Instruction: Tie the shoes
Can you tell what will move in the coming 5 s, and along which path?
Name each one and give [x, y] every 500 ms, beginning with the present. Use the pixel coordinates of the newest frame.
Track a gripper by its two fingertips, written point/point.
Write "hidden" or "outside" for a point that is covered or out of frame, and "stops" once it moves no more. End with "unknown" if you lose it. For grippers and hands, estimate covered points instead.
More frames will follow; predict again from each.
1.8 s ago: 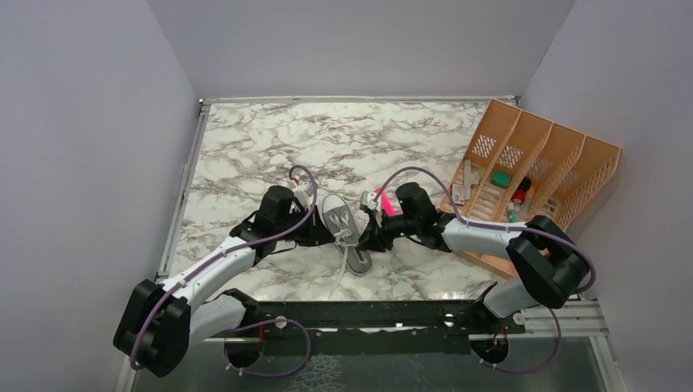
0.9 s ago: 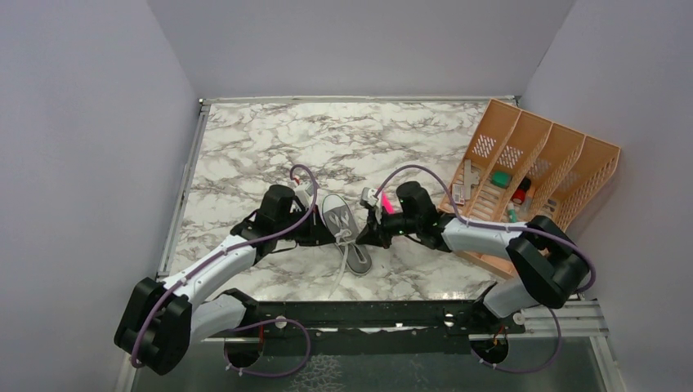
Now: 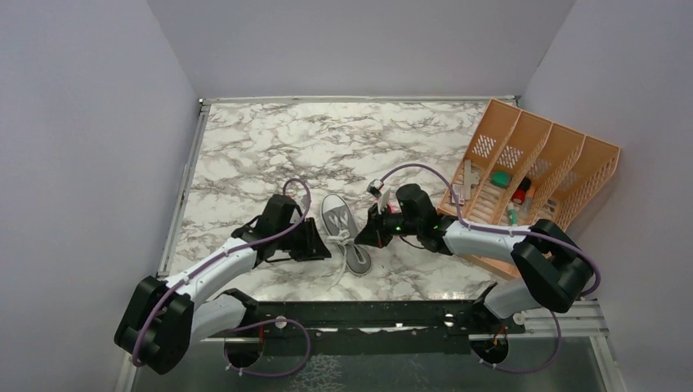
robot's left gripper: [325, 256]/[330, 254] [330, 220]/[337, 222] [343, 222]/[348, 226] [343, 228]/[347, 231] [344, 230]/[346, 231] [345, 227]/[345, 227] [344, 229]/[344, 229] [343, 233]/[343, 233] [342, 237]/[343, 237] [324, 225]/[332, 225] [332, 231]/[338, 231]
robot's right gripper: [355, 240]/[355, 240] [355, 240]/[355, 240] [355, 240]/[355, 240] [355, 240]/[355, 240] [355, 240]/[355, 240] [352, 237]/[352, 237] [346, 234]/[346, 234] stops

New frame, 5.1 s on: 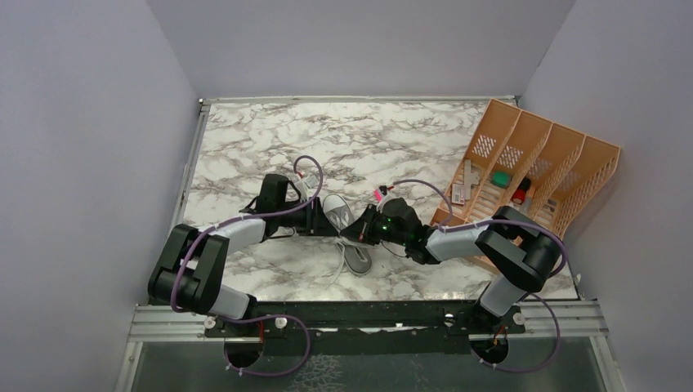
robot's right gripper: [343, 231]/[343, 231] [342, 231]/[342, 231] [342, 231]/[342, 231] [353, 214]/[362, 212] [353, 221]/[355, 221] [346, 224]/[348, 224] [342, 225]/[344, 225] stops

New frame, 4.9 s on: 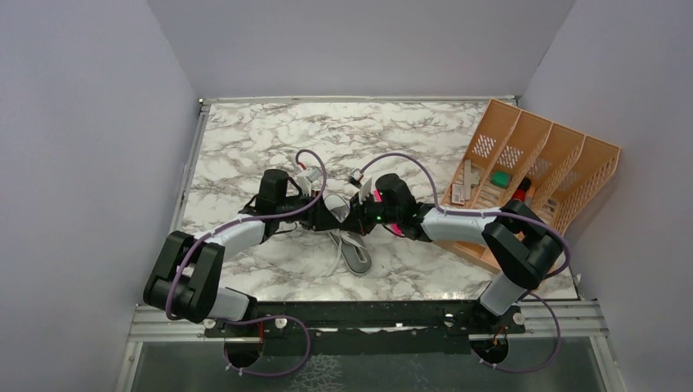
robot's right gripper: [341, 226]/[341, 226] [341, 226]/[341, 226] [341, 226]/[341, 226] [340, 226]/[340, 226] [342, 225]/[348, 221] [348, 219]/[353, 218] [350, 220]/[353, 219] [345, 225]/[347, 224] [343, 225]/[345, 223] [338, 229]/[340, 228] [340, 226]/[344, 223]

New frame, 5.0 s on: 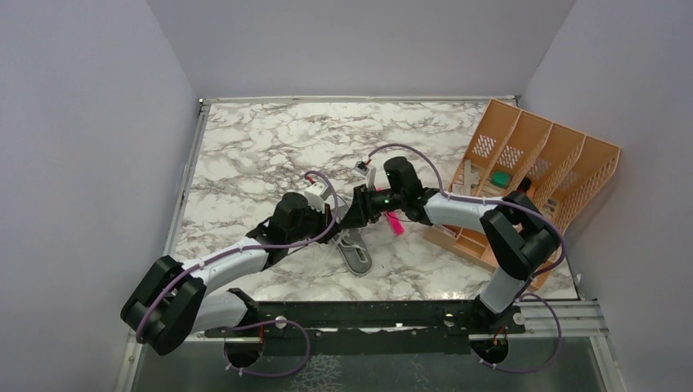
robot's right gripper: [340, 226]/[344, 223] [341, 223]/[343, 221] [340, 228]/[340, 228] [340, 224]/[347, 219] [356, 204]/[361, 201] [349, 214]/[352, 212] [345, 221]/[349, 219] [347, 223]/[351, 221] [344, 225]/[348, 224] [341, 227]/[344, 225] [339, 228]/[341, 227]

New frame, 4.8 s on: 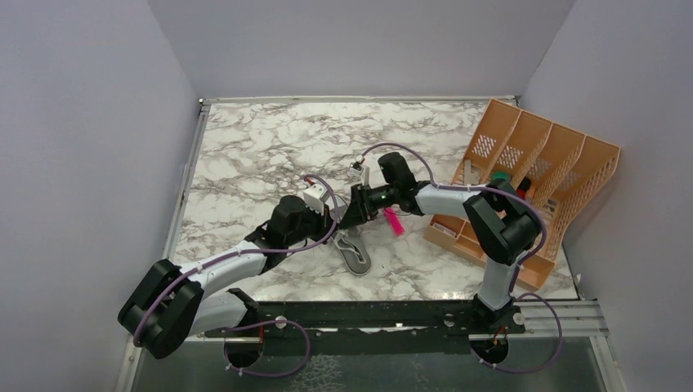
robot's left gripper: [339, 224]/[339, 224] [335, 223]/[338, 225] [320, 221]/[331, 217] [328, 222]/[339, 216] [336, 222]/[338, 222] [329, 238]/[329, 238] [329, 241]/[329, 241] [329, 242]/[329, 242] [327, 245]/[327, 245] stops
robot's right gripper: [339, 227]/[342, 226] [340, 227]/[340, 227] [342, 228]/[342, 228] [345, 229]/[345, 229] [345, 229]/[345, 229] [348, 228]/[348, 228] [347, 231]/[347, 231] [346, 230]/[346, 230] [354, 223]/[354, 223] [369, 212]/[369, 212] [372, 213]/[372, 213]

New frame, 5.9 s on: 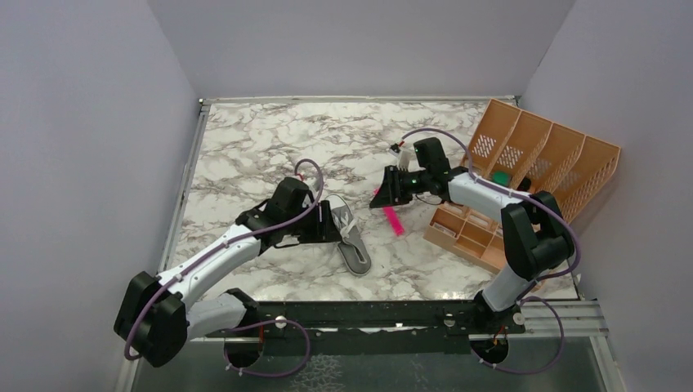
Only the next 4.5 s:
robot's left gripper: [327, 238]/[341, 237] [337, 240]/[351, 240] [335, 239]/[349, 240] [336, 249]/[352, 249] [338, 242]/[352, 243] [340, 244]/[349, 244] [339, 248]/[346, 248] [342, 249]/[343, 249] [341, 259]/[341, 259] [340, 272]/[340, 272]
robot's right gripper: [371, 205]/[375, 206] [371, 205]/[375, 205] [371, 206]/[375, 207] [370, 206]/[374, 206] [370, 206]/[374, 206] [370, 206]/[374, 206] [370, 206]/[374, 206] [370, 206]/[374, 206] [359, 213]/[364, 214] [351, 219]/[357, 220]

